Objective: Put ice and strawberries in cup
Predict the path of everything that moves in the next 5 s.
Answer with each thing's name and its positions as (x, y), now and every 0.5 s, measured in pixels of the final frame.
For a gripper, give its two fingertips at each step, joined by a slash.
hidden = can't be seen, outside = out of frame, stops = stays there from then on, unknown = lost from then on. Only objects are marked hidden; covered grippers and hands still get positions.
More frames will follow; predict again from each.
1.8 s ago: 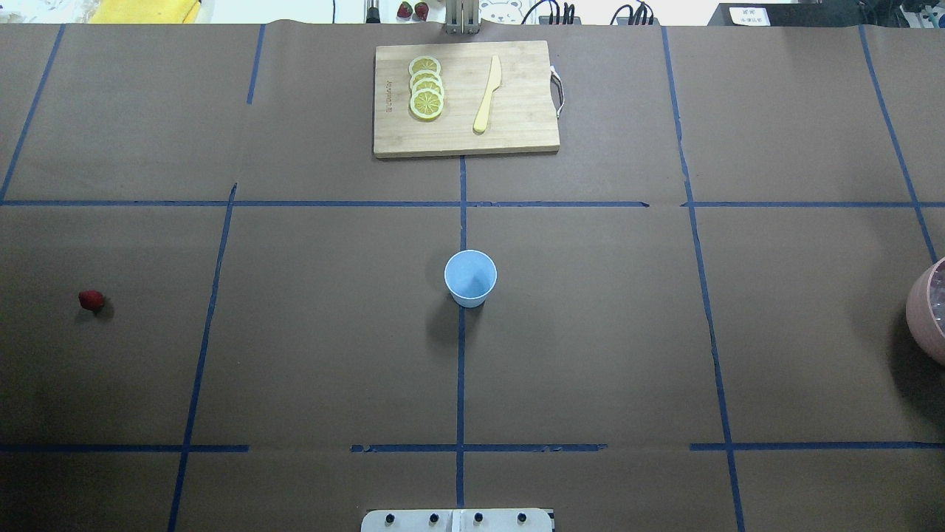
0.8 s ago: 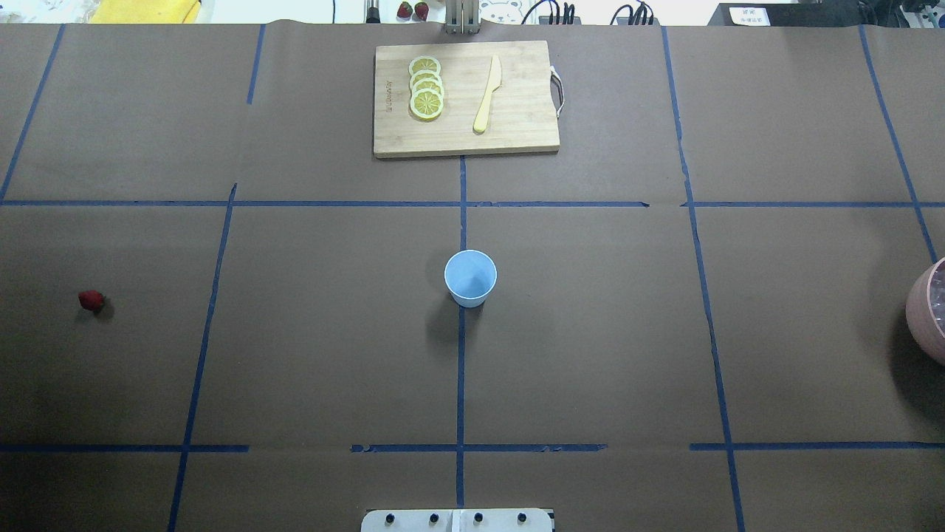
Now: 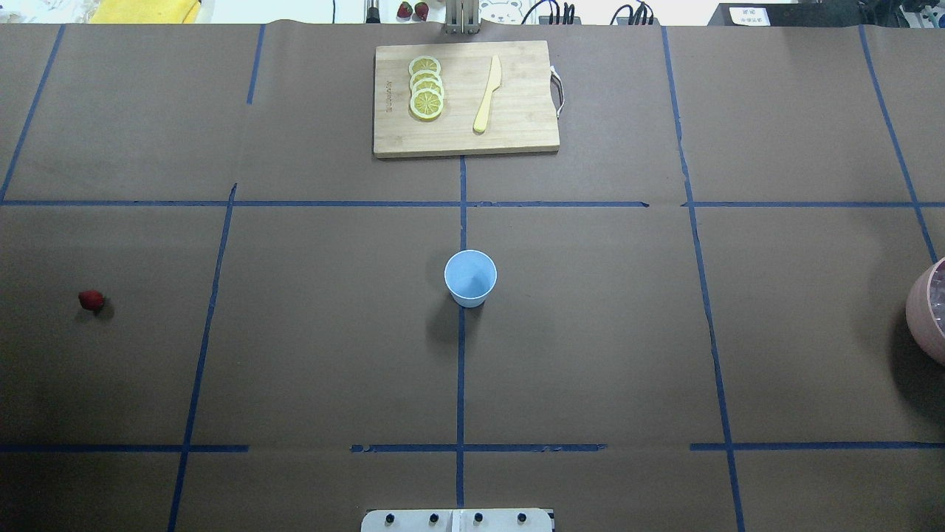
clear ice cube: hidden hidden hidden (910, 139) (856, 132) hidden hidden (477, 257) (473, 263) (469, 268) (476, 272)
robot's right gripper: outside outside outside (942, 173)/outside (780, 142)/(795, 138) (636, 190)/(653, 187) (514, 243)/(532, 242) (469, 260)/(485, 259) (464, 266)/(480, 264) (460, 270)/(476, 268) (443, 270)/(492, 265)

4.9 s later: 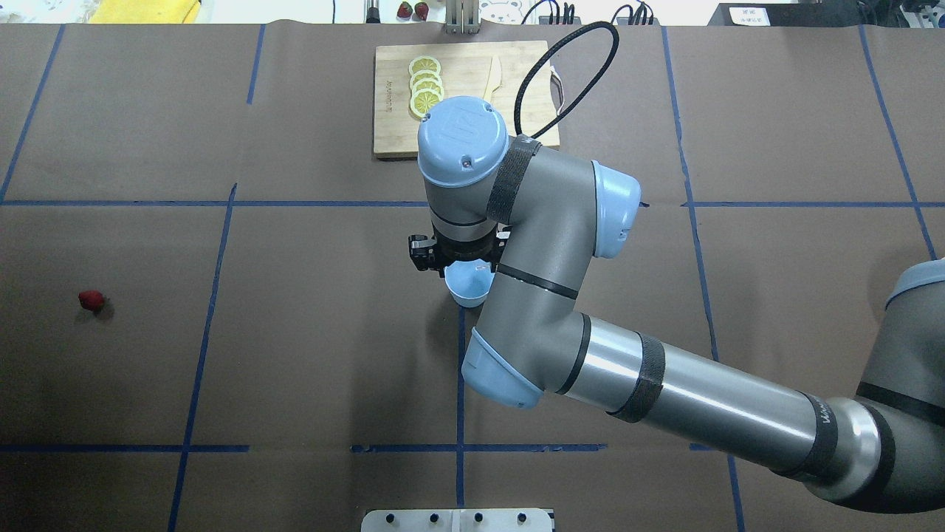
robot's right gripper: (446, 270)/(489, 266) (436, 269)/(496, 263) (437, 259)/(498, 253) (524, 214)/(589, 205) (658, 191)/(724, 176) (786, 201)/(850, 181) (901, 246)/outside outside outside outside outside

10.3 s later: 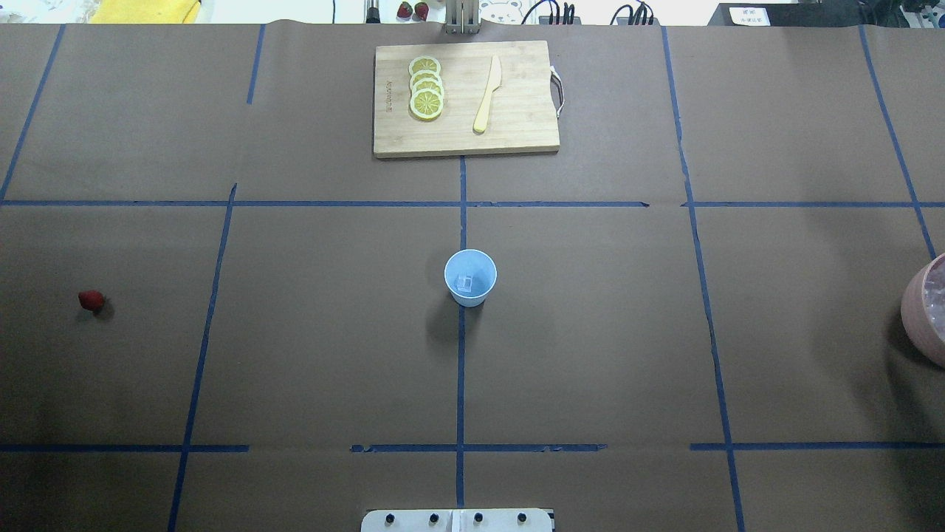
clear ice cube: hidden hidden (905, 171) (790, 157) (640, 197) (525, 242) (489, 261) (474, 276) stops
robot's right gripper: outside outside (932, 210)/outside (786, 172)/(801, 166) (612, 212)/(628, 209) (502, 255)/(518, 252) (471, 274)/(485, 271) (468, 276)/(482, 274) (450, 278)/(496, 270) (466, 263)/(529, 255) (615, 223)/(682, 213)

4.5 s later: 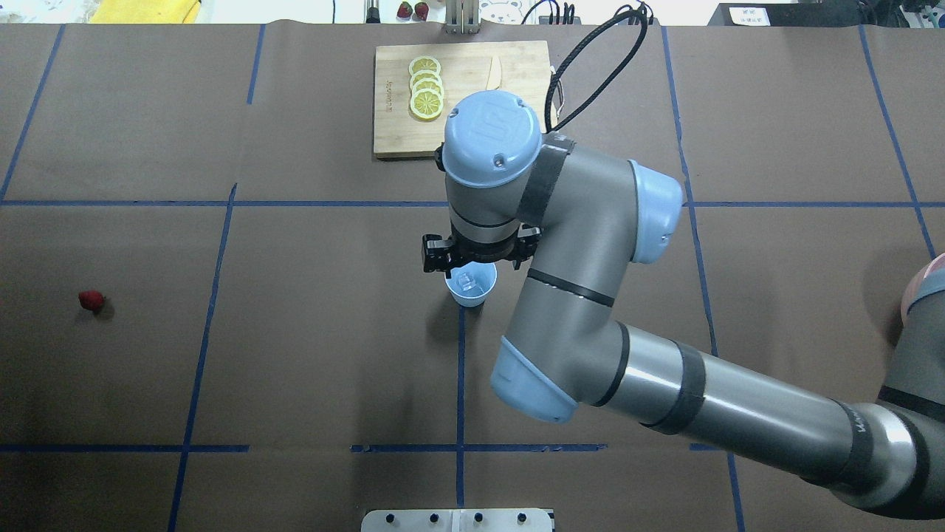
robot's right gripper: (473, 260)/(536, 253) (625, 221)/(692, 210) (792, 211)/(858, 191) (938, 232)/outside outside outside outside outside outside stops

